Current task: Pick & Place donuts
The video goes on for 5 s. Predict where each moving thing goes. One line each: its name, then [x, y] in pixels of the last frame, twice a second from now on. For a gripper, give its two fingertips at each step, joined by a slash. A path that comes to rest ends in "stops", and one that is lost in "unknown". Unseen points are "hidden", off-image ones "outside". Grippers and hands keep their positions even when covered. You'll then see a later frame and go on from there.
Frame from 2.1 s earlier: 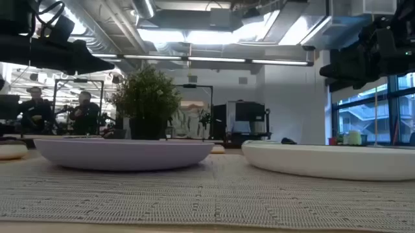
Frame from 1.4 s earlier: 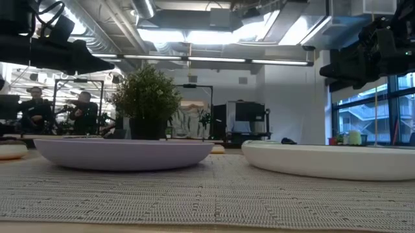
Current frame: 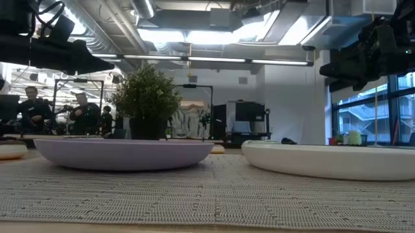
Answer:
robot's right gripper: [320, 71]/[320, 73] [319, 60]/[322, 68] [320, 45]/[323, 63] [315, 21]/[316, 38] [322, 67]/[334, 76] [326, 120]/[340, 124] [331, 144]/[345, 144] [326, 152]/[340, 152] [333, 153]/[339, 153] [335, 152]/[337, 152] [327, 137]/[328, 138]

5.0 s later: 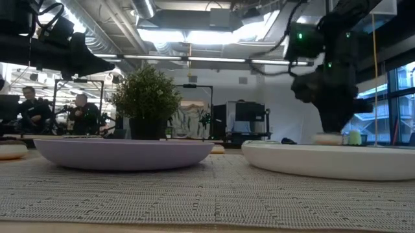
small purple-iced donut: [328, 139] [299, 112] [296, 126] [299, 136] [301, 147] [302, 151] stops
robot's right gripper: [327, 137]/[328, 138] [304, 114]/[305, 115] [297, 129]/[298, 130] [302, 155]/[303, 155] [298, 134]/[304, 139] [406, 107]/[409, 111] outside outside outside outside outside

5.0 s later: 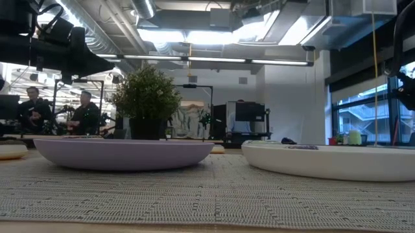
small brown sprinkled donut: hidden hidden [407, 102] [373, 130] [374, 152] [370, 155] stops
robot's left gripper: [114, 68]/[114, 67] [114, 67]/[114, 67] [114, 67]/[114, 67] [114, 67]/[114, 67] [114, 67]/[114, 67] [113, 66]/[114, 64] [114, 58]/[116, 50] [111, 24]/[108, 11] outside [128, 10]/outside [90, 78]/[92, 74]
robot's right gripper: outside outside outside [366, 138]/[366, 138] [374, 153]/[374, 153] [365, 141]/[368, 144] [339, 87]/[343, 94] [343, 90]/[347, 95] [342, 91]/[346, 95] [343, 95]/[346, 98] [343, 96]/[346, 99]

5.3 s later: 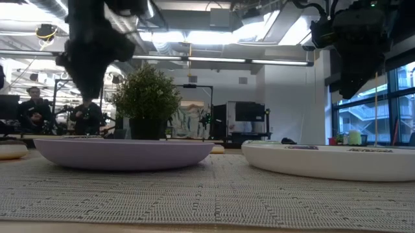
large chocolate-iced donut: [83, 143] [83, 143] [83, 143] [83, 143] [82, 139] [86, 119] [126, 89] [121, 120] [117, 133] [116, 137] [115, 142]
robot's left gripper: [87, 103]/[93, 102] [90, 127]/[97, 129] [89, 138]/[95, 141] [88, 143]/[92, 144] [85, 141]/[86, 141] [89, 117]/[89, 117] [140, 69]/[140, 67] [123, 115]/[122, 114] [123, 137]/[122, 137] [119, 137]/[116, 135] [152, 75]/[150, 67]
robot's right gripper: [343, 96]/[346, 99] [345, 95]/[348, 99] [345, 95]/[348, 99] [345, 95]/[348, 99] [346, 95]/[348, 99] [346, 96]/[348, 99] [345, 96]/[348, 99] [344, 95]/[346, 98] [344, 94]/[346, 98] [344, 94]/[347, 98] [311, 63]/[314, 69]

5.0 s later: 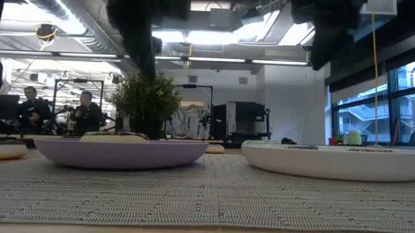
large chocolate-iced donut: [115, 142] [115, 142] [115, 142] [115, 142] [114, 142] [100, 142] [79, 142] [67, 142] stops
lavender plate: [121, 153] [121, 153] [121, 153] [121, 153] [121, 153] [107, 153] [85, 153] [73, 153] stops
robot's left gripper: [152, 75]/[150, 67] [180, 27]/[181, 15] [176, 95]/[177, 89] [169, 124]/[170, 121] [158, 131]/[157, 128] [143, 139]/[140, 137] [117, 139]/[112, 137] [143, 119]/[142, 114] outside outside outside
robot's right gripper: [311, 63]/[314, 69] [292, 64]/[299, 73] [291, 65]/[299, 74] [291, 65]/[299, 74] [291, 65]/[299, 74] [291, 65]/[299, 74] [291, 65]/[299, 74] [291, 65]/[297, 74] [276, 102]/[285, 107] [268, 133]/[280, 134] [266, 141]/[278, 142]

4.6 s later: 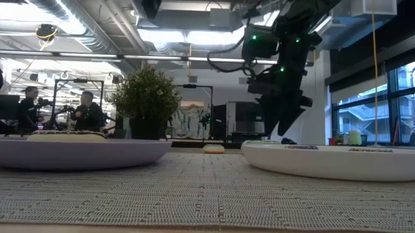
large light-blue-iced donut: [261, 147] [261, 147] [262, 147] [263, 146] [259, 133] [220, 91] [181, 49] [155, 86] [144, 115] [144, 121] [144, 121]
robot's right gripper: [268, 135]/[280, 136] [266, 142]/[278, 142] [267, 148]/[279, 149] [271, 148]/[275, 148] [268, 131]/[270, 131] [224, 70]/[226, 72] [188, 44]/[190, 47] [166, 92]/[168, 95] [157, 120]/[159, 122] [157, 126]/[159, 129] [158, 127]/[160, 129]

